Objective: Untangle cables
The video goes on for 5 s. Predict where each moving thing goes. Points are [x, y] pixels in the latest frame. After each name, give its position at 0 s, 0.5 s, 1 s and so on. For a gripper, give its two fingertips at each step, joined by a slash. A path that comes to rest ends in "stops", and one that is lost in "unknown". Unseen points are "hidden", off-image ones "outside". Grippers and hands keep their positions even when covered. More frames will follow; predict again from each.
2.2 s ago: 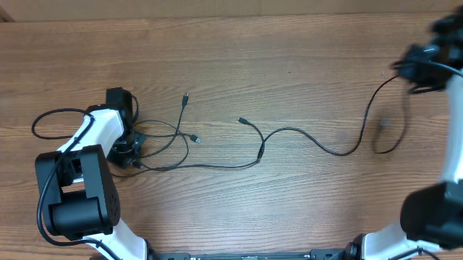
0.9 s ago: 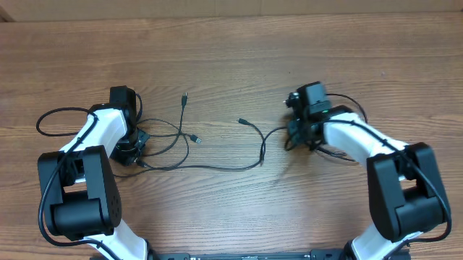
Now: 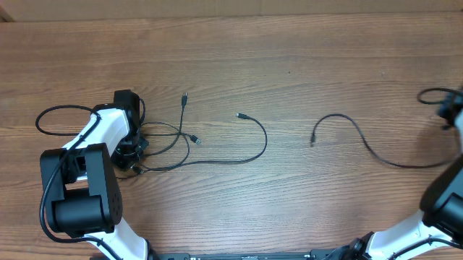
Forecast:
black cable: [383, 148] [395, 151] [402, 153] [402, 154] [402, 155] [401, 145] [405, 143] [405, 143] [422, 142] [450, 134] [445, 139]
robot's left gripper: [126, 166]/[127, 165] [127, 169]/[130, 165] [126, 170]/[130, 166] [127, 170]/[131, 166] [131, 170]/[134, 167] [132, 170]/[136, 167] [135, 162]/[139, 158] [135, 162]/[140, 157] [135, 163]/[140, 157] [144, 159]/[144, 159] [173, 134]/[187, 127]
robot's right gripper: outside outside outside outside outside outside [375, 95]/[402, 114] [323, 126]/[342, 135] [365, 115]/[365, 115] outside [423, 67]/[444, 95]

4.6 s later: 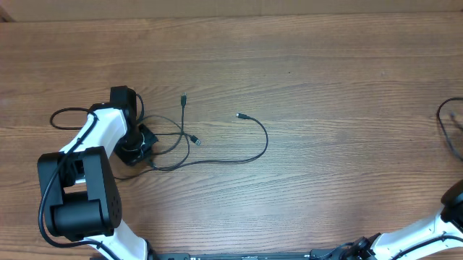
black cable: [450, 130] [443, 141] stops
black USB cable: [199, 145] [201, 144] [199, 144] [198, 145] [197, 145] [197, 145] [204, 143] [225, 130] [242, 119] [245, 117] [365, 22]
thin black cable with white tag: [151, 146] [153, 144] [153, 143] [153, 143] [153, 143] [153, 143] [154, 143] [155, 143] [156, 142] [156, 142] [184, 143]
robot's left gripper: [149, 156]/[149, 156] [183, 128]/[201, 123] [135, 109]/[170, 93] [83, 142]/[109, 110] [66, 157]/[93, 125] [78, 156]/[104, 124] [82, 162]/[107, 130] [131, 152]/[157, 132] [91, 177]/[126, 158] [127, 178]/[135, 172] [135, 172]/[135, 171]
robot's right gripper: outside [397, 61]/[420, 85] [313, 75]/[341, 90] [229, 127]/[255, 120] [159, 158]/[177, 133] [139, 178]/[153, 155] [164, 163]/[164, 163] [231, 88]/[231, 88] [278, 95]/[278, 95] [287, 80]/[287, 80] outside

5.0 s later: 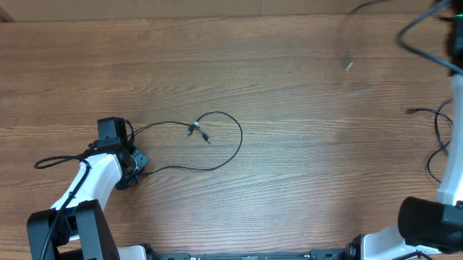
black USB cable: [365, 22] [404, 32] [422, 38] [426, 40] [421, 56] [411, 78] [410, 78] [409, 77] [411, 72] [414, 68] [417, 66]
thin black cable with white tag: [184, 143] [184, 143] [188, 143] [201, 139] [220, 130] [235, 123] [235, 123] [235, 122] [237, 120] [238, 118] [238, 115]
robot's left gripper: [135, 172]/[135, 171] [135, 173]/[135, 173] [139, 172]/[139, 172] [176, 155]/[177, 155] [205, 135]/[205, 135] [229, 116]/[229, 116] [223, 122]/[223, 122] [221, 121]/[221, 121] [219, 121]/[219, 121] [247, 91]/[251, 90] [197, 116]/[218, 96]
robot's right gripper: outside outside outside [430, 44]/[458, 60] [444, 23]/outside [385, 39]/[414, 59] [372, 70]/[400, 79] [378, 88]/[378, 88] [389, 46]/[389, 46] [378, 42]/[407, 56] [315, 52]/[341, 66]

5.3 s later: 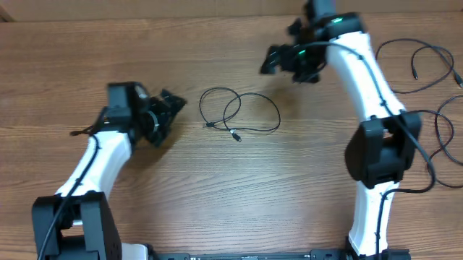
thin black cable with white tag: [238, 113] [238, 113] [261, 99] [283, 85] [301, 73] [307, 69] [307, 69] [306, 68] [305, 66] [305, 63] [312, 55]
robot's left gripper: [170, 129]/[184, 103] [163, 142]/[177, 114] [163, 147]/[177, 118] [158, 148]/[172, 119] [151, 148]/[166, 120] stops
robot's right gripper: [261, 74]/[290, 79] [218, 111]/[244, 112] [225, 120]/[230, 121] [258, 100]/[258, 100] [316, 45]/[316, 45] [302, 57]/[330, 60] [304, 68]/[333, 80] [290, 77]/[300, 103] [296, 77]/[298, 101] [296, 91]/[296, 99] [328, 63]/[329, 66]

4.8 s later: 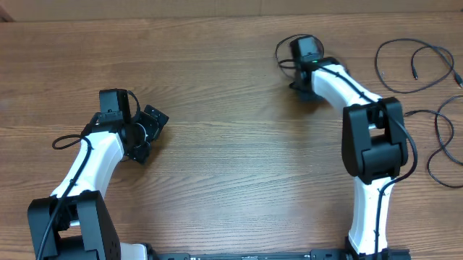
thin black cable with white tag: [307, 59] [320, 49] stops
robot's right gripper: [313, 81]/[313, 82] [317, 57]/[336, 80] [391, 55]/[427, 85] [413, 173]/outside [403, 214]/[456, 227] [375, 151]/[419, 162] [359, 146]/[399, 149] [349, 140]/[386, 143] [344, 143]/[379, 146] stops

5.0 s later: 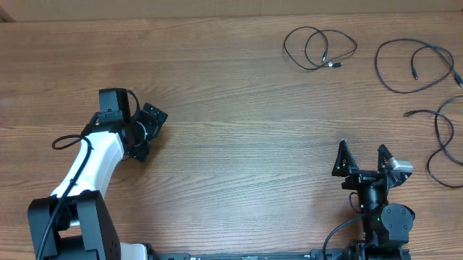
robot's left gripper: [150, 145]/[165, 116] [157, 137]/[174, 114] [143, 175]/[173, 167] [156, 162]/[189, 173] [143, 186]/[185, 211] [126, 196]/[172, 215] [128, 163]/[173, 177] [140, 146]/[179, 156] [120, 154]/[159, 152] stops

